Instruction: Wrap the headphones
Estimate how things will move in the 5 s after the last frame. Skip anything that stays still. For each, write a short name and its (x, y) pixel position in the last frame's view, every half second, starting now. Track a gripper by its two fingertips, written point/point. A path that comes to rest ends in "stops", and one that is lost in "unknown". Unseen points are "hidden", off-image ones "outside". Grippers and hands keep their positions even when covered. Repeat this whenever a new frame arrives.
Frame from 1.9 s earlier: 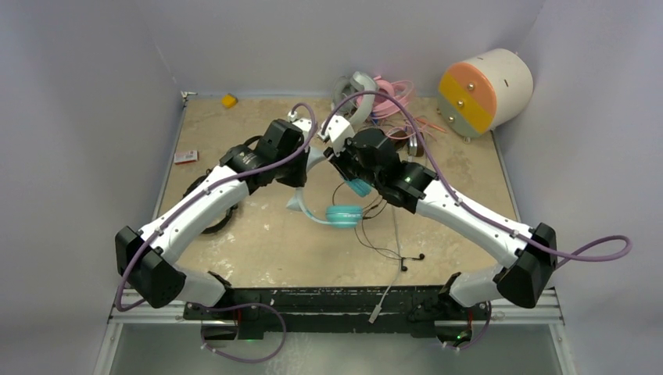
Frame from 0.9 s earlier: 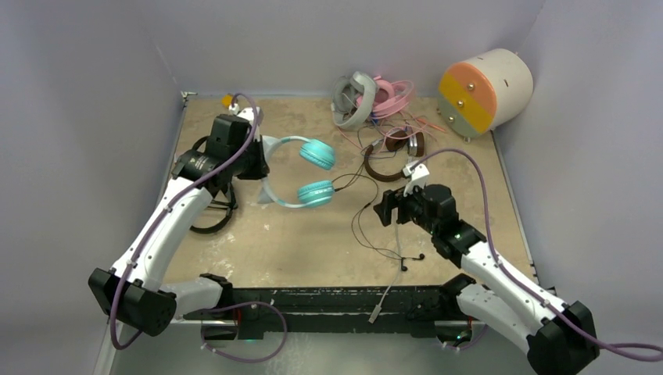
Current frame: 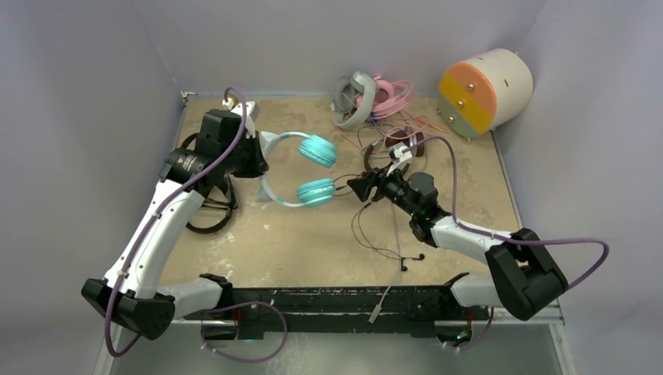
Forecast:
teal cat-ear headphones with black cord: (298, 170) (305, 169) (314, 172) (327, 178) (328, 176) (329, 178) (331, 182) (323, 179) stops
robot's left gripper: (265, 166)/(267, 166) (266, 161)/(268, 161) (297, 167)/(299, 167) (297, 164)/(299, 165) (302, 166)/(304, 166) (302, 167)/(304, 168) (305, 173)/(307, 174) (294, 177)/(296, 177) stops
robot's right gripper: (348, 180)/(361, 173) (360, 161)/(360, 161) (354, 152)/(354, 152) (372, 152)/(372, 152) (368, 156)/(373, 152) (367, 155)/(375, 149) (365, 157)/(373, 150) (388, 160)/(400, 154) (386, 199)/(400, 196) (372, 189)/(383, 187) (376, 163)/(376, 163)

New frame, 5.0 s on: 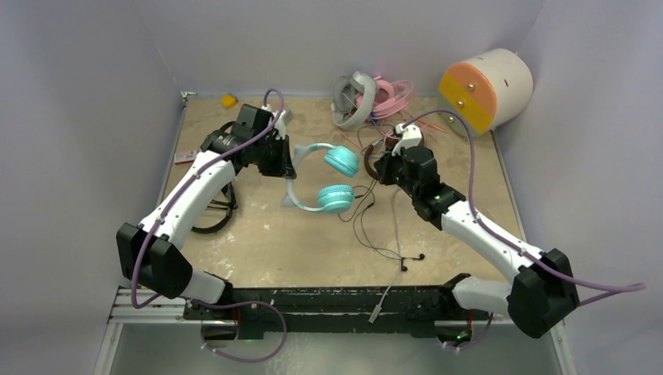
teal cat-ear headphones with black cord: (321, 178) (337, 191) (344, 194) (345, 195) (347, 196) (346, 196) (344, 193) (343, 193) (342, 190) (342, 187) (342, 180)
robot's left gripper: (294, 175)/(296, 175) (304, 186)/(306, 186) (316, 188)/(318, 188) (318, 188)/(320, 188) (320, 187)/(322, 187) (320, 187)/(322, 188) (316, 182)/(318, 183) (315, 183)/(317, 184) (312, 180)/(314, 180) stops
robot's right gripper: (376, 162)/(376, 162) (376, 153)/(376, 153) (370, 154)/(371, 153) (351, 164)/(357, 159) (342, 162)/(356, 151) (342, 166)/(358, 154) (341, 156)/(360, 143) (371, 134)/(394, 126) (381, 174)/(397, 175) (358, 192)/(371, 191) (344, 196)/(346, 196)

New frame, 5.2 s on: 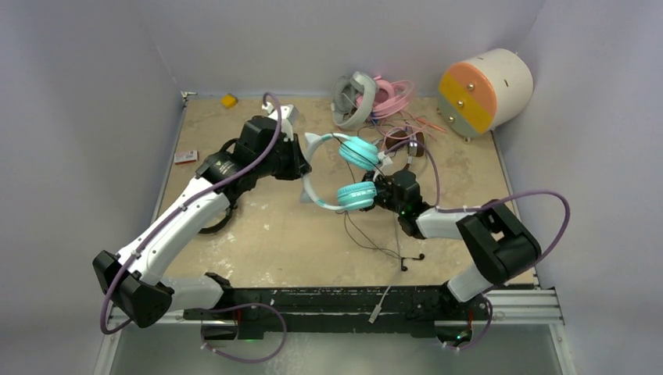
teal cat-ear headphones with black cord: (341, 173) (320, 136) (324, 130) (327, 133) (325, 111) (321, 101) (313, 94) (308, 99) (311, 133) (320, 164) (333, 187)
light grey cable: (397, 252) (397, 252) (397, 252) (397, 252) (397, 252) (391, 251) (381, 250) (374, 249) stops
robot's left gripper: (307, 167)/(309, 167) (285, 140)/(287, 139) (292, 137)/(294, 136) (295, 140)/(296, 139) (291, 119)/(293, 118) (288, 107)/(289, 106) (278, 93)/(280, 92) (272, 110)/(274, 109) (275, 139)/(277, 138) (285, 161)/(287, 160) (303, 185)/(305, 185)
robot's right gripper: (341, 196)/(341, 196) (337, 215)/(337, 215) (332, 222)/(334, 219) (333, 212)/(341, 202) (335, 214)/(356, 202) (333, 210)/(338, 208) (321, 229)/(321, 229) (320, 209)/(320, 209) (326, 190)/(326, 190) (336, 167)/(336, 167) (349, 132)/(349, 132)

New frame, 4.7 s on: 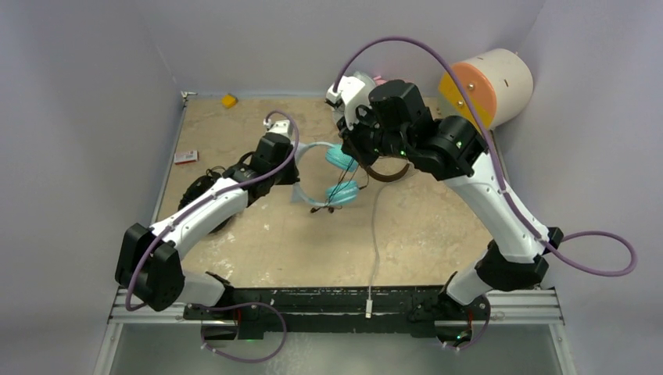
teal cat-ear headphones with black cord: (326, 176) (339, 197) (351, 201) (369, 188) (389, 188) (390, 196) (377, 197) (366, 194) (355, 194) (349, 193) (345, 193)
robot's left gripper: (295, 172)/(297, 172) (309, 192)/(311, 192) (325, 199)/(327, 199) (340, 194)/(342, 194) (363, 189)/(364, 189) (363, 197)/(364, 197) (350, 198)/(352, 198) (341, 199)/(343, 199) (326, 191)/(327, 191) (317, 190)/(319, 190) (315, 190)/(317, 190)
robot's right gripper: (343, 148)/(343, 148) (343, 128)/(343, 128) (337, 103)/(337, 103) (340, 83)/(340, 83) (351, 73)/(351, 73) (362, 74)/(362, 74) (351, 88)/(382, 89) (365, 119)/(393, 112) (377, 170)/(385, 166) (372, 188)/(383, 181) (367, 195)/(375, 190)

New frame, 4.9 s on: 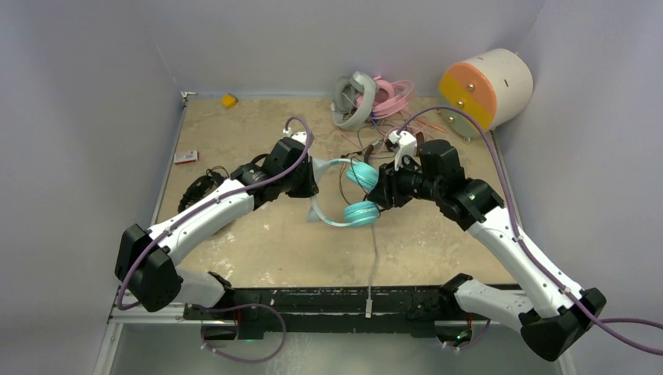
teal cat-ear headphones with black cord: (345, 193) (345, 193) (344, 185) (342, 178) (343, 186) (344, 197) (338, 208) (337, 200) (338, 194) (339, 190) (340, 187)
robot's left gripper: (315, 190)/(317, 190) (315, 190)/(317, 190) (314, 187)/(316, 187) (314, 178)/(316, 178) (318, 179)/(320, 179) (315, 194)/(317, 194) (311, 206)/(313, 206) (306, 195)/(308, 195) (308, 187)/(310, 187) (307, 184)/(309, 184) (309, 181)/(310, 181)
robot's right gripper: (368, 195)/(377, 190) (364, 194)/(368, 192) (364, 199)/(364, 199) (349, 209)/(349, 209) (332, 197)/(333, 197) (328, 178)/(334, 174) (358, 151)/(371, 147) (367, 174)/(383, 170) (360, 184)/(375, 173) (345, 191)/(356, 172) (329, 184)/(339, 166)

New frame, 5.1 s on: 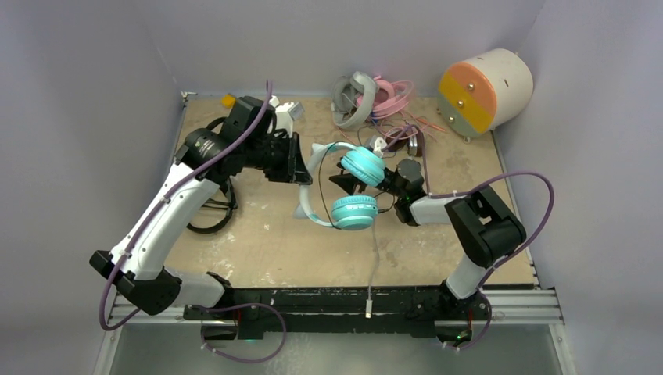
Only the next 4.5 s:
teal cat-ear headphones with black cord: (341, 186) (336, 163) (328, 133) (316, 116) (305, 131) (299, 157) (296, 174) (298, 174) (298, 151) (297, 129)
robot's left gripper: (310, 180)/(312, 180) (310, 159)/(312, 160) (293, 131)/(295, 130) (284, 116)/(286, 115) (270, 129)/(272, 129) (268, 153)/(270, 153) (268, 167)/(270, 167) (269, 167)/(271, 167) (264, 138)/(266, 138) (260, 128)/(262, 128)
robot's right gripper: (329, 177)/(336, 164) (340, 190)/(340, 190) (332, 211)/(332, 211) (325, 232)/(325, 232) (309, 214)/(309, 214) (302, 203)/(303, 202) (306, 189)/(306, 189) (330, 209)/(335, 204) (311, 239)/(322, 214) (293, 225)/(309, 202)

